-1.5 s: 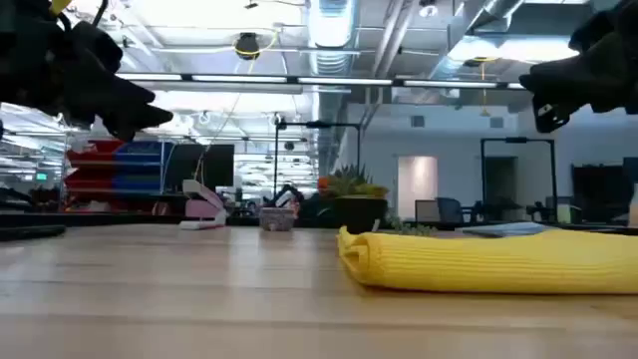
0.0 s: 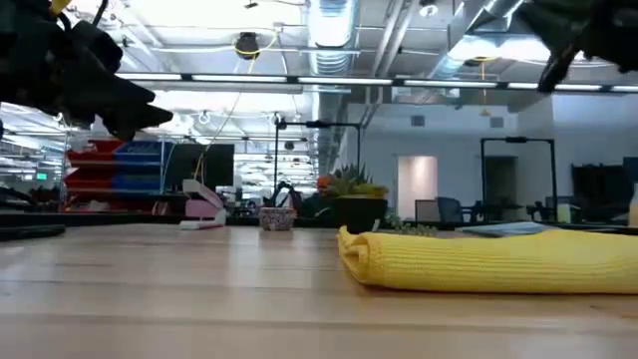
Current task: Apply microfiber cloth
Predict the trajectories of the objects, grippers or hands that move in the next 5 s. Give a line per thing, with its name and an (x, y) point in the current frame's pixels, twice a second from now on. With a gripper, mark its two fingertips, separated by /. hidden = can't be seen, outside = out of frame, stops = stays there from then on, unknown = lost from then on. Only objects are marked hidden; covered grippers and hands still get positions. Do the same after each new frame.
yellow microfiber cloth: (500, 261) (500, 261) (500, 261) (500, 261) (494, 259) (441, 243) (357, 220) (321, 215) (317, 224) (312, 232) (299, 234)
left gripper: (155, 97)/(173, 116) (156, 95)/(173, 116) (157, 94)/(172, 117) (157, 93)/(172, 118) (159, 102)/(171, 125) (160, 89)/(168, 110) (160, 55)/(165, 76) (154, 38)/(159, 60) (145, 31)/(149, 56) (136, 25)/(139, 52) (114, 26)/(121, 46)
right gripper: (514, 10)/(528, 4) outside outside (503, 168)/(457, 182) (508, 217)/(460, 216) (454, 233)/(421, 224) (359, 207)/(351, 199) (317, 202)/(318, 193) (311, 212)/(309, 202) (305, 222)/(301, 210) (296, 219)/(284, 207)

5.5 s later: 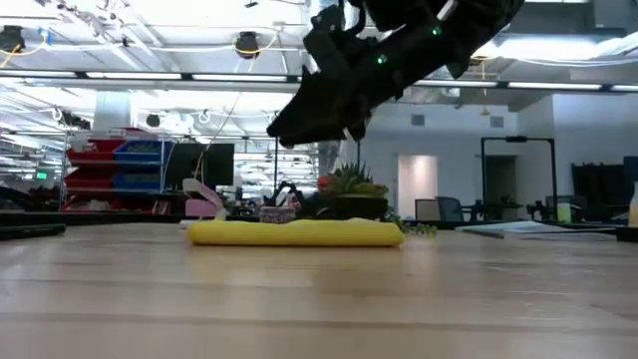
spray bottle with yellow label: hidden hidden hidden hidden hidden hidden hidden hidden hidden (237, 55) (410, 68)
right gripper: (267, 132)/(281, 144) (258, 117)/(272, 130) (254, 110)/(268, 124) (251, 104)/(264, 119) (249, 98)/(261, 114) (248, 95)/(260, 112) (247, 94)/(260, 111) (246, 93)/(259, 110) outside outside outside

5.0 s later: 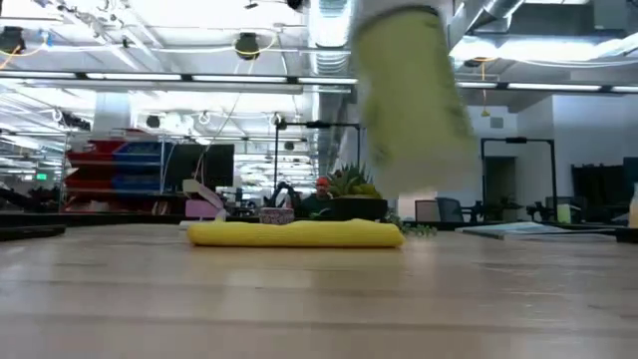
spray bottle with yellow label: (410, 68) (429, 115) (440, 131) (428, 135) (410, 138) (412, 138) (417, 138) (438, 138) (466, 137) (494, 135) (511, 135)
left gripper: outside outside outside outside outside (321, 8)/(315, 3) (362, 87)/(351, 96) (437, 54)/(419, 94) (452, 85)/(434, 124) (452, 132)/(436, 162) (330, 147)/(312, 160)
right gripper: outside outside outside outside outside (582, 28)/(575, 20) (612, 102)/(601, 92) outside outside outside (578, 109)/(589, 50)

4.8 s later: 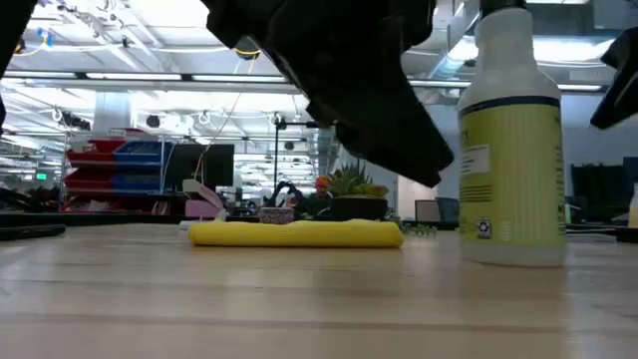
black smartphone: (18, 233) (18, 233) (18, 233) (28, 235) (49, 241) (52, 245) (52, 245) (69, 245) (101, 245) (114, 245) (113, 244)
left gripper: (453, 160)/(438, 184) (145, 128)/(125, 122) outside outside (18, 213)/(32, 185) outside outside outside (25, 256)/(63, 243) (38, 256)/(74, 244) (38, 256)/(74, 244)
right gripper: (591, 124)/(601, 59) (558, 87)/(571, 37) outside outside outside (170, 69)/(183, 87) (139, 137)/(162, 167) (118, 199)/(152, 237) (126, 208)/(164, 242) (128, 209)/(165, 240) (128, 205)/(165, 236)

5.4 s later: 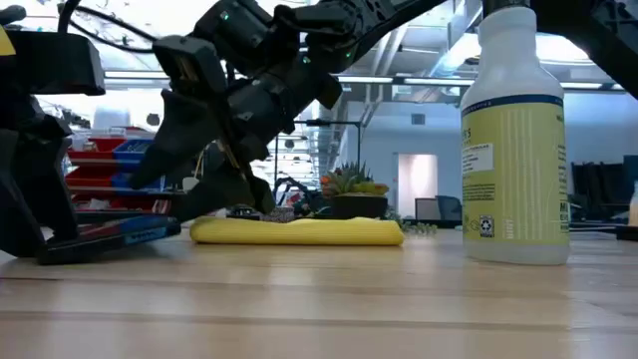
black smartphone: (110, 239) (100, 234) (90, 228) (93, 226) (115, 252) (159, 254) (150, 254) (142, 247) (157, 230) (171, 213) (238, 172)
left gripper: (36, 256)/(74, 244) (27, 257)/(67, 243) (18, 257)/(60, 242) (20, 257)/(60, 242) (55, 252)/(83, 234) (50, 256)/(79, 242) (34, 263)/(74, 252) (52, 267)/(88, 252) (69, 265)/(100, 250) (85, 262)/(112, 248) (146, 190)/(167, 173)
right gripper: (130, 185)/(167, 220) (121, 172)/(159, 209) (113, 158)/(152, 197) (114, 159)/(149, 194) (108, 185)/(137, 223) (147, 187)/(183, 228) (185, 215)/(223, 247) (164, 209)/(204, 241) (162, 200)/(191, 223) (159, 191)/(179, 206) (226, 154)/(241, 163)

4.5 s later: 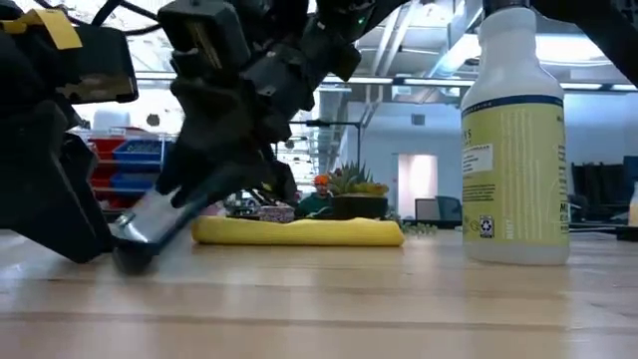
black smartphone: (171, 213) (238, 172) (305, 130) (356, 101) (341, 122) (328, 129) (321, 126) (320, 128) (320, 132) (314, 147) (306, 151)
left gripper: (85, 262)/(112, 248) (146, 190)/(167, 173) (208, 118)/(222, 98) (259, 68)/(266, 50) (267, 101)/(264, 110) (270, 143)/(265, 156) (312, 162)/(308, 163) (338, 167)/(334, 160) (335, 172)/(331, 166) (328, 191)/(325, 185) (325, 201)/(325, 193)
right gripper: (159, 191)/(179, 206) (226, 154)/(241, 163) (293, 117)/(303, 120) (345, 92)/(351, 90) (337, 113)/(343, 111) (326, 121)/(331, 118) (322, 118)/(327, 115) (321, 120)/(326, 117) (320, 126)/(327, 121) (319, 142)/(326, 136) (368, 123)/(370, 109)

